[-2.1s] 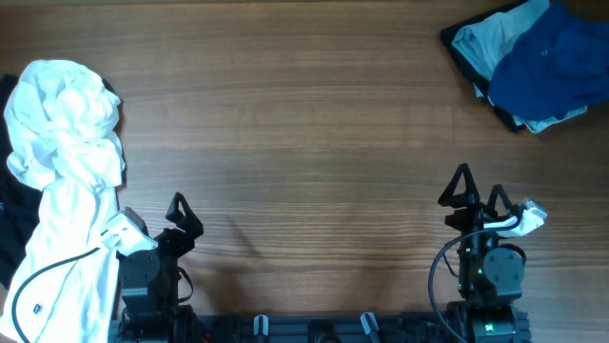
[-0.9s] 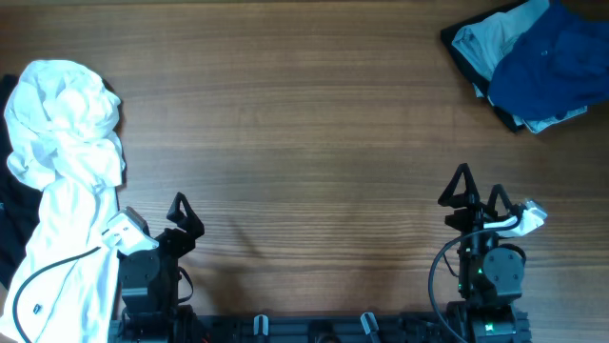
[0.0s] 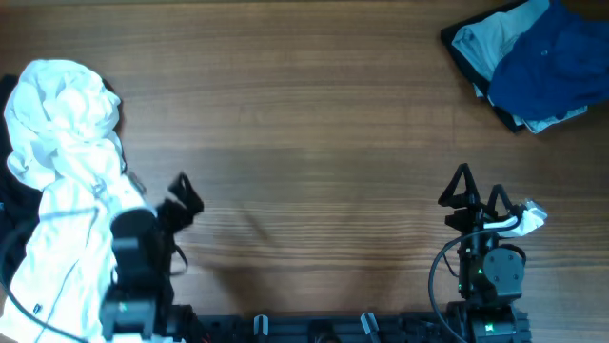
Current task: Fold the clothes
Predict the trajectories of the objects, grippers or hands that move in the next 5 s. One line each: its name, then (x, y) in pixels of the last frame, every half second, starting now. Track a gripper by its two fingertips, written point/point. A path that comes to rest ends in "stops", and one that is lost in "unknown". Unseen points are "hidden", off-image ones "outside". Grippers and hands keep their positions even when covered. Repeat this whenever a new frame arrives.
white Puma t-shirt: (65, 195) (65, 195) (65, 195) (65, 195) (65, 195) (65, 195) (65, 195) (76, 190) (92, 183) stops
black garment with white logo: (30, 214) (30, 214) (30, 214) (30, 214) (30, 214) (30, 214) (30, 214) (43, 206) (61, 197) stops
robot's left gripper: (142, 201)/(182, 177) (160, 135)/(202, 119) (119, 141)/(149, 119) (63, 172)/(84, 140) (78, 140)/(102, 113) (107, 174)/(130, 150) (86, 193)/(108, 165) (111, 188)/(138, 161) (125, 177)/(152, 147) (103, 175)/(127, 147) (116, 160)/(138, 137)

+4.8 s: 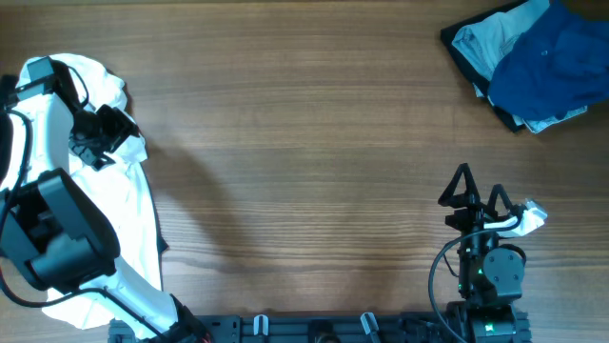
white Puma t-shirt: (93, 183) (93, 183) (93, 183) (95, 175) (103, 157) (138, 157) (195, 143) (290, 138) (304, 157) stops
robot's left gripper: (114, 158)/(136, 135) (124, 164)/(141, 146) (133, 152)/(133, 152) (163, 79)/(163, 79) outside (257, 4)/(257, 4) outside (473, 47)/(473, 47) (485, 94)/(526, 112) (293, 111)/(306, 104) (248, 155)/(266, 146)

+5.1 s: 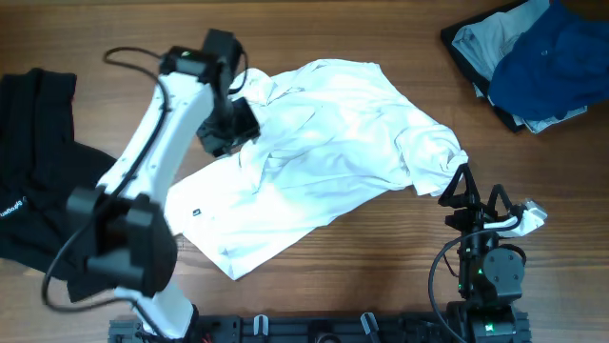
robot's left gripper: (234, 154)/(253, 144) (231, 196)/(252, 183) (231, 192)/(254, 178) (231, 218)/(250, 207) (223, 237)/(245, 219) (216, 227)/(234, 211) (237, 207)/(237, 207) (294, 209)/(294, 209) (257, 252)/(257, 252) (263, 247)/(263, 247) (279, 255)/(283, 253)
robot's right gripper: (463, 166)/(495, 184) (463, 166)/(495, 184) (400, 181)/(435, 179) (383, 139)/(422, 132) (382, 139)/(422, 131) (382, 141)/(421, 133) (381, 141)/(419, 133) (381, 141)/(419, 134) (381, 145)/(419, 143) (376, 181)/(411, 192) (426, 163)/(455, 188)

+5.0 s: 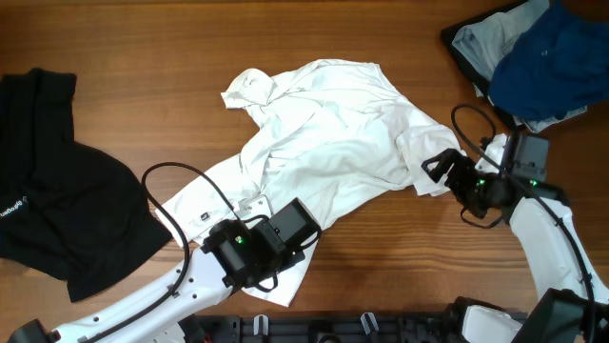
white Puma t-shirt: (304, 164) (304, 164) (304, 164) (304, 164) (304, 161) (308, 153) (332, 110) (325, 71) (336, 63) (322, 70) (308, 68)
robot's left gripper: (280, 254)/(284, 253) (274, 245)/(277, 244) (276, 261)/(277, 260) (263, 290)/(298, 276) (279, 265)/(279, 264) (282, 221)/(282, 221) (214, 114)/(214, 114) (165, 26)/(165, 26) (136, 2)/(136, 2) (129, 31)/(129, 31) outside
robot's right gripper: (425, 167)/(453, 192) (431, 173)/(441, 182) (436, 171)/(436, 171) (435, 169)/(435, 169) (433, 168)/(433, 168) (449, 144)/(449, 145) (520, 56)/(520, 56) (545, 7)/(546, 7) outside (545, 20)/(545, 19) outside

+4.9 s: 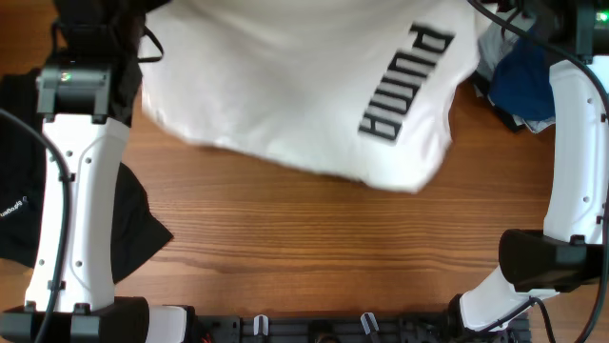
white Puma t-shirt: (309, 76) (297, 17) (329, 45) (359, 131) (326, 100) (323, 6) (334, 12) (313, 18) (305, 3) (293, 2) (297, 34)
robot's left gripper: outside outside outside (165, 82)/(165, 82) outside outside outside outside outside outside outside
robot's right gripper: outside outside outside (573, 50)/(574, 50) outside outside outside outside outside outside outside

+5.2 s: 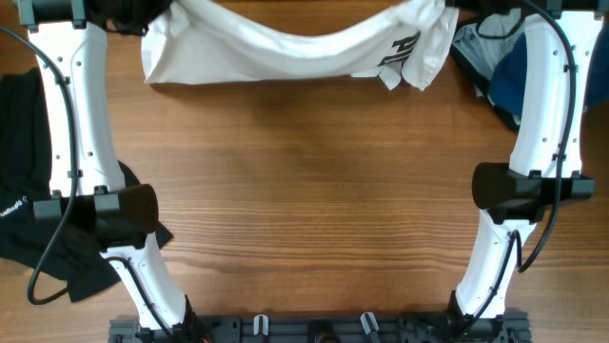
white Puma t-shirt: (300, 50) (304, 77) (304, 88) (304, 93) (300, 101) (297, 109) (298, 121) (303, 133) (299, 146) (299, 155) (301, 166)
robot's left gripper: (179, 7)/(179, 7) (208, 66)/(208, 66) (207, 97)/(207, 97) (209, 103)/(209, 103) (208, 149)/(208, 149) (200, 171)/(201, 171) (208, 212)/(208, 212) (227, 234)/(227, 234) (217, 269)/(217, 269) (206, 267)/(206, 267) (197, 282)/(225, 243)
robot's right gripper: outside (429, 37)/(430, 37) (465, 62)/(465, 62) (453, 80)/(453, 80) (439, 97)/(439, 97) (422, 140)/(422, 140) (452, 160)/(452, 160) (454, 188)/(454, 188) (469, 184)/(469, 185) (468, 192)/(468, 192) (448, 191)/(482, 225)

